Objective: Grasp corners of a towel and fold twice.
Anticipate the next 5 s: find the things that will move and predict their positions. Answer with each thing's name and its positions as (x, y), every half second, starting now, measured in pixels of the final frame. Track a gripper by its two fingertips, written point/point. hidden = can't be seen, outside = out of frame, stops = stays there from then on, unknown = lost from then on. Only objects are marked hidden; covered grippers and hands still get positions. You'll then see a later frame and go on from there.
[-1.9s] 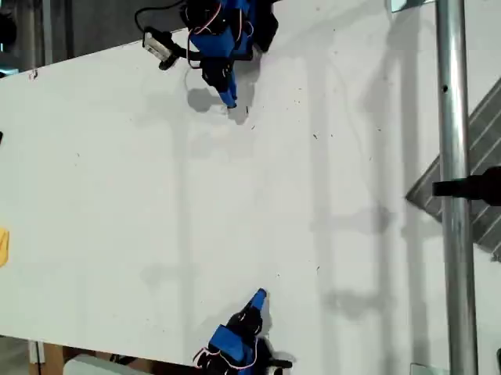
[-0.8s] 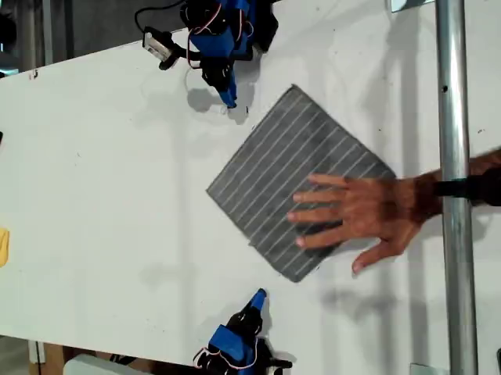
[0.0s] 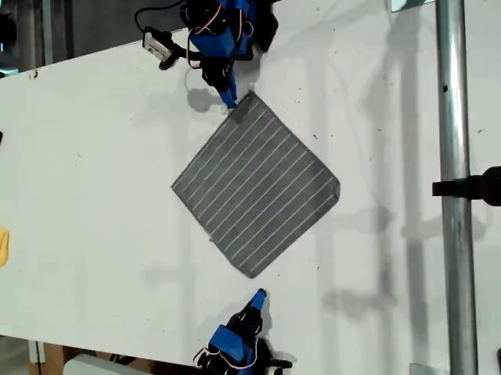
robot's left gripper: (261, 292)/(262, 292) (261, 292)/(262, 292) (261, 292)/(262, 292) (261, 292)/(262, 292) (261, 292)/(262, 292) (261, 292)/(262, 292) (261, 292)/(262, 292) (253, 289)/(253, 288) (255, 288)/(255, 287) (253, 285)/(252, 284) (263, 269)/(263, 268)
robot's right gripper: (231, 102)/(233, 97) (232, 102)/(233, 97) (232, 102)/(233, 97) (232, 102)/(233, 97) (232, 102)/(233, 97) (232, 102)/(233, 97) (232, 102)/(233, 97) (233, 102)/(235, 98) (224, 105)/(224, 105) (224, 89)/(224, 89) (232, 82)/(225, 62)

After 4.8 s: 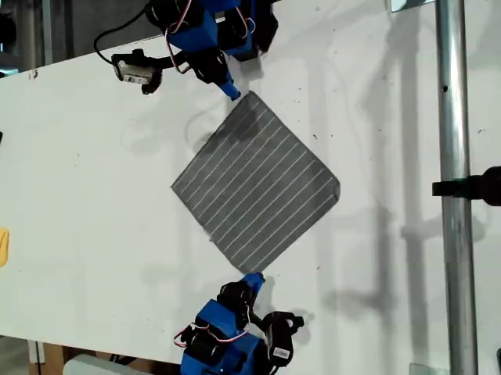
gray striped towel: (255, 185) (255, 185) (255, 185) (255, 185) (255, 185) (259, 194) (263, 207) (266, 215) stops
robot's left gripper: (260, 275)/(260, 274) (266, 259)/(267, 258) (271, 247)/(271, 246) (281, 224)/(281, 223) (284, 220)/(284, 219) (289, 229)/(289, 228) (276, 269)/(276, 268) (265, 273)/(265, 272) (250, 274)/(250, 274) (255, 310)/(255, 309) (262, 311)/(262, 311)
robot's right gripper: (231, 82)/(228, 72) (228, 85)/(225, 75) (219, 107)/(219, 107) (220, 140)/(220, 140) (225, 145)/(225, 145) (238, 133)/(238, 133) (262, 136)/(262, 136) (262, 146)/(262, 146) (229, 134)/(229, 134) (244, 112)/(244, 111) (286, 121)/(265, 110)

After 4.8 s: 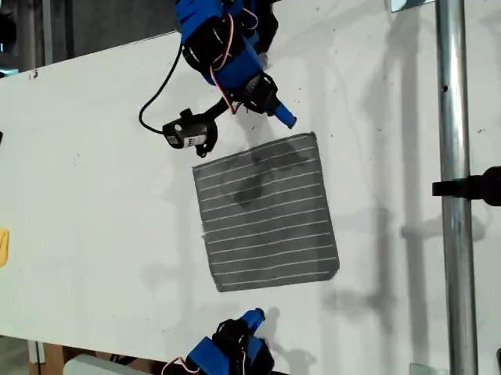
gray striped towel: (266, 216) (266, 216) (266, 216) (268, 215) (268, 215) (268, 215) (268, 215) (268, 215) (271, 215) (274, 215) (277, 215)
robot's left gripper: (261, 313)/(261, 313) (266, 306)/(266, 306) (269, 305)/(269, 304) (270, 306)/(270, 306) (274, 294)/(275, 291) (283, 278)/(298, 256) (308, 282)/(322, 258) (319, 275)/(329, 256) (324, 268)/(324, 267) (316, 274)/(317, 273) (315, 278)/(316, 277)
robot's right gripper: (274, 115)/(261, 106) (288, 133)/(268, 122) (286, 144)/(268, 132) (297, 147)/(295, 146) (297, 148)/(296, 148) (297, 149)/(297, 149) (297, 149)/(297, 149) (298, 149)/(297, 149) (298, 149)/(297, 149) (297, 144)/(297, 143) (300, 145)/(299, 144)

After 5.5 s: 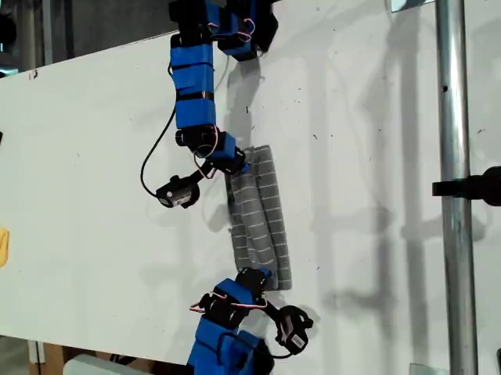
gray striped towel: (258, 219) (236, 220) (240, 220) (243, 220) (244, 219) (245, 218) (245, 216) (246, 218) (247, 221) (247, 225) (251, 160)
robot's left gripper: (266, 274)/(266, 273) (226, 277)/(227, 276) (244, 277)/(244, 276) (258, 277)/(258, 276) (251, 295)/(253, 278) (259, 298)/(259, 297) (269, 296)/(269, 295) (277, 302)/(277, 301) (280, 304)/(280, 304) stops
robot's right gripper: (241, 166)/(241, 166) (204, 168)/(203, 168) (226, 167)/(226, 167) (241, 165)/(241, 165) (232, 149)/(216, 134) (218, 108)/(211, 84) (233, 75)/(238, 43) (234, 111)/(238, 84) (239, 148)/(241, 123) (236, 176)/(236, 173) (232, 105)/(232, 104)

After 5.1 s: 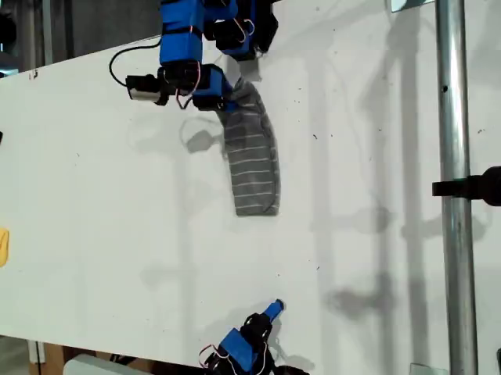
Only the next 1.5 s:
gray striped towel: (252, 148) (259, 154) (258, 159) (258, 161)
robot's right gripper: (229, 95)/(229, 94) (241, 150)/(241, 149) (223, 181)/(221, 160) (191, 112)/(191, 112)

